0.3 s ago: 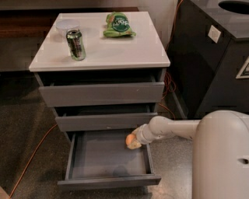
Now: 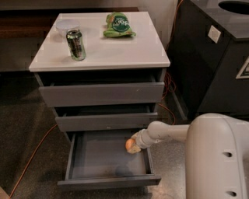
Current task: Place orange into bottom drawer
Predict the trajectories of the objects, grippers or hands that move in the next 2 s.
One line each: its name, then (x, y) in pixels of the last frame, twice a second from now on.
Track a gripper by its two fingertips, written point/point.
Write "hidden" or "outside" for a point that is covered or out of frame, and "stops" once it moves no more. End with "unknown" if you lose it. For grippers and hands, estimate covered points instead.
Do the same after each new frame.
orange: (131, 145) (130, 150) (129, 154) (127, 158) (127, 159)
robot gripper: (128, 152)/(130, 140) (127, 156)/(129, 145) (126, 161)/(128, 150) (125, 164)/(126, 153) (124, 165)/(126, 155)

